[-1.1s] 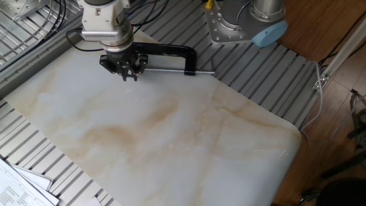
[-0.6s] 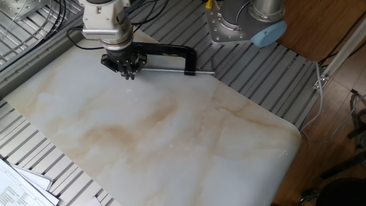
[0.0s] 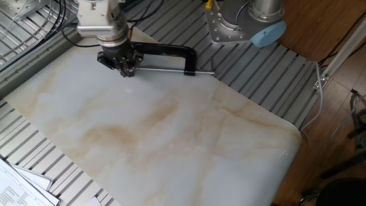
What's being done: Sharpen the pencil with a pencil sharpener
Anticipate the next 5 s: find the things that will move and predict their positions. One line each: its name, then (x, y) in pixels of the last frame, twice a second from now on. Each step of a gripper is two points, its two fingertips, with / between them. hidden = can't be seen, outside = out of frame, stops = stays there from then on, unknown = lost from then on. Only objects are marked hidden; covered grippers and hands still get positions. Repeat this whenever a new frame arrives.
gripper: (127, 74)/(127, 74) (117, 72)/(117, 72) (117, 76)/(102, 77) (119, 80)/(102, 82) (108, 77)/(108, 77) (105, 75)/(105, 75) (106, 76)/(105, 76) (113, 83)/(112, 83) (115, 84)/(114, 84) (110, 74)/(110, 74) (111, 72)/(110, 72)

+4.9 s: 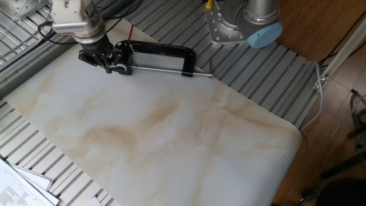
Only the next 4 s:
gripper: (110, 72)/(110, 72) (112, 74)/(112, 74) (116, 83)/(116, 83) (111, 80)/(111, 80) (107, 80)/(106, 80) (113, 81)/(112, 81) (119, 82)/(119, 82) (118, 79)/(117, 79) (117, 83)/(117, 83)

